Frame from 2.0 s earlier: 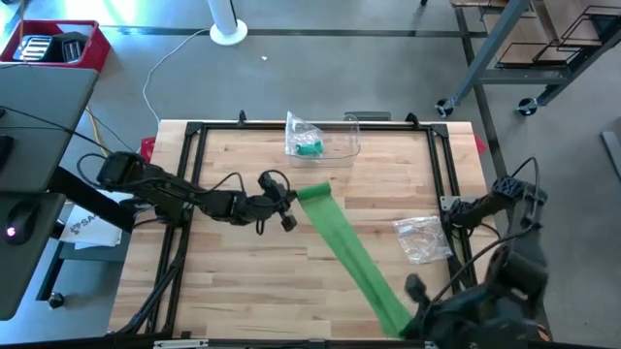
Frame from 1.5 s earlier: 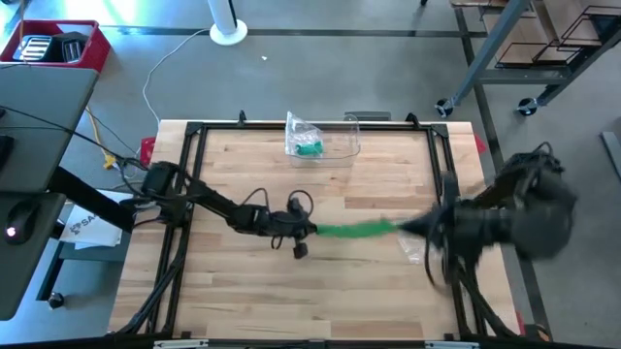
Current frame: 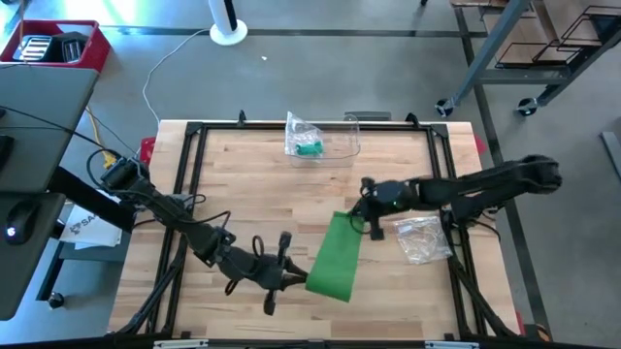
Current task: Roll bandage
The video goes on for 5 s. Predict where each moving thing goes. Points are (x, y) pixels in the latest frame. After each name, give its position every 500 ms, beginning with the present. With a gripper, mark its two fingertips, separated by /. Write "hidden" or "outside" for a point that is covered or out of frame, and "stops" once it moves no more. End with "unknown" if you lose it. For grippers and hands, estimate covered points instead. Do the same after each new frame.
green bandage: (336, 258) (318, 259) (303, 261) (299, 261) (295, 262) (299, 260) (318, 254) (329, 252) (335, 251) stops
robot's left gripper: (315, 279)/(315, 279) (308, 257)/(308, 257) (286, 251)/(286, 251) (279, 255)/(279, 255) (279, 256)/(279, 256) (279, 255)/(279, 255) (271, 236)/(270, 247) (287, 240)/(286, 252) (319, 241)/(318, 259) (322, 228)/(322, 248) (323, 226)/(323, 245)
robot's right gripper: (347, 214)/(347, 214) (342, 259)/(338, 247) (334, 256)/(333, 240) (329, 267)/(328, 251) (309, 264)/(307, 248) (304, 259)/(302, 248) (317, 248)/(317, 247) (353, 250)/(353, 249) (353, 245)/(352, 244) stops

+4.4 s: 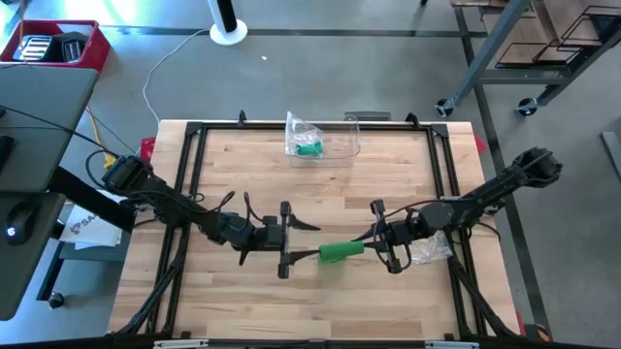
green bandage: (341, 251) (337, 250) (332, 249) (326, 249) (319, 242) (311, 226) (302, 216) (300, 216) (307, 219) (317, 221) (328, 223)
robot's left gripper: (321, 230)/(321, 251) (323, 226)/(323, 246) (323, 227)/(324, 245) (320, 240)/(320, 245) (312, 242)/(313, 244) (299, 199)/(300, 200) (288, 189)/(289, 190) (281, 185)/(282, 187) (277, 191)/(277, 191) (294, 211)/(295, 212) (308, 230)/(308, 231)
robot's right gripper: (352, 244)/(352, 244) (351, 241)/(350, 240) (343, 237)/(342, 236) (344, 244)/(342, 237) (361, 260)/(358, 252) (335, 266)/(332, 255) (314, 252)/(310, 239) (322, 252)/(321, 251) (340, 266)/(340, 266) (353, 233)/(353, 233) (344, 196)/(344, 196)

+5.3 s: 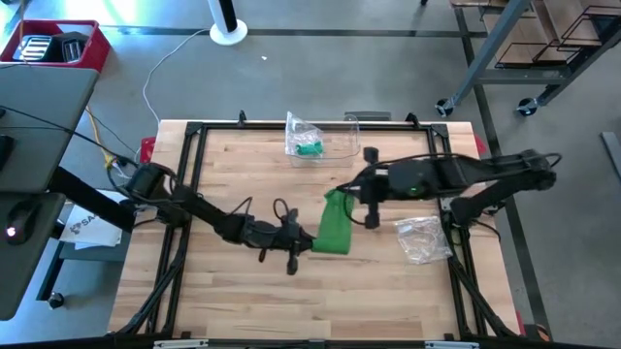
green bandage: (334, 224) (337, 242) (335, 261) (331, 275) (328, 278) (328, 274) (329, 269) (328, 262) (332, 251) (335, 260) (333, 254)
robot's left gripper: (321, 243)/(321, 244) (328, 259)/(328, 259) (327, 264)/(327, 265) (324, 270)/(324, 271) (321, 269)/(321, 270) (322, 265)/(322, 266) (323, 264)/(322, 265) (317, 252)/(316, 263) (308, 248)/(308, 261) (318, 245)/(318, 259) (322, 245)/(322, 250)
robot's right gripper: (337, 188)/(337, 188) (339, 203)/(339, 203) (337, 226)/(337, 219) (354, 246)/(353, 234) (347, 275)/(346, 263) (355, 273)/(354, 261) (344, 274)/(343, 262) (340, 261)/(340, 260) (345, 250)/(345, 250) (348, 251)/(348, 250) (347, 246)/(347, 244)

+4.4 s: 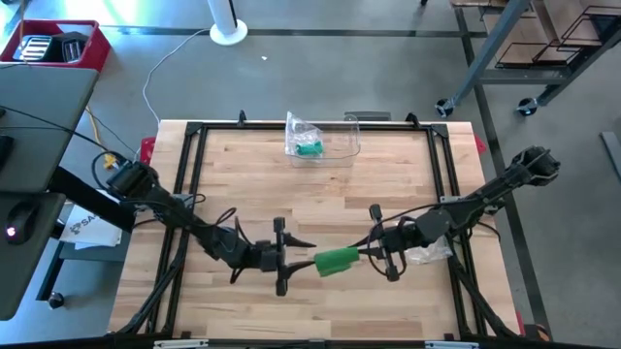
green bandage: (336, 261) (334, 255) (330, 248) (320, 230) (312, 217) (308, 213) (308, 219) (318, 229) (325, 240) (324, 250) (322, 259)
robot's left gripper: (316, 246)/(317, 261) (322, 242)/(322, 252) (317, 244)/(318, 245) (310, 223)/(310, 223) (299, 201)/(300, 202) (296, 201)/(296, 202) (288, 196)/(289, 196) (299, 223)/(300, 224) (316, 251)/(316, 252) (315, 254)/(315, 255) (312, 257)/(312, 258)
robot's right gripper: (348, 251)/(348, 250) (347, 248)/(347, 247) (355, 244)/(354, 231) (352, 264)/(349, 251) (324, 254)/(321, 243) (311, 238)/(309, 228) (322, 256)/(322, 256) (323, 239)/(323, 239) (324, 213)/(324, 213) (330, 232)/(330, 224) (344, 230)/(344, 218)

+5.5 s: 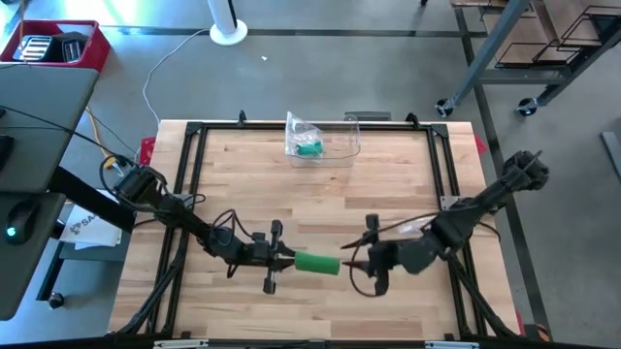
green bandage: (317, 264) (316, 262) (315, 254) (320, 238) (318, 230) (319, 232) (319, 233) (319, 236) (319, 239) stops
robot's left gripper: (307, 258)/(307, 259) (306, 257)/(306, 258) (302, 247)/(302, 254) (291, 235)/(291, 244) (317, 220)/(316, 237) (312, 227)/(310, 248) (317, 220)/(317, 230) (322, 215)/(322, 215) (328, 225)/(328, 225) (328, 251)/(328, 251) (323, 260)/(322, 263)
robot's right gripper: (342, 261)/(340, 248) (334, 261)/(333, 249) (330, 256)/(330, 255) (336, 234)/(336, 234) (334, 227)/(334, 226) (335, 230)/(335, 230) (336, 230)/(336, 230) (341, 241)/(341, 241) (333, 245)/(333, 245) (334, 234)/(334, 234) (336, 236)/(336, 236)

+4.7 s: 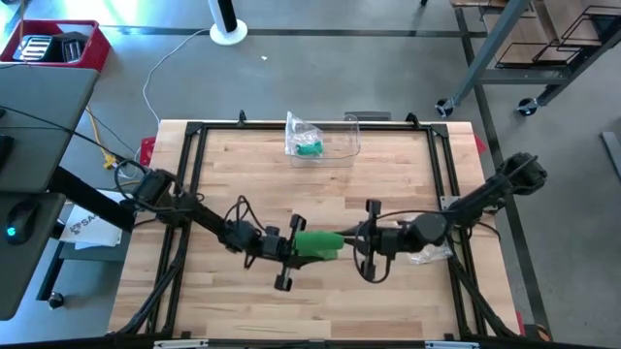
green bandage: (318, 243) (321, 244) (327, 229) (334, 249) (341, 269) (339, 264) (337, 258) stops
robot's left gripper: (324, 260)/(324, 260) (328, 257)/(326, 267) (319, 255)/(317, 272) (309, 256)/(306, 275) (306, 246)/(307, 263) (316, 248)/(317, 269) (320, 246)/(320, 264) (320, 246)/(320, 262) (321, 250)/(320, 266) (320, 250)/(320, 267) (320, 245)/(320, 262)
robot's right gripper: (334, 235)/(334, 235) (337, 237)/(337, 237) (345, 237)/(345, 236) (350, 240)/(350, 239) (356, 260)/(355, 260) (352, 253)/(352, 253) (350, 248)/(350, 248) (351, 252)/(351, 251) (349, 249)/(349, 249) stops

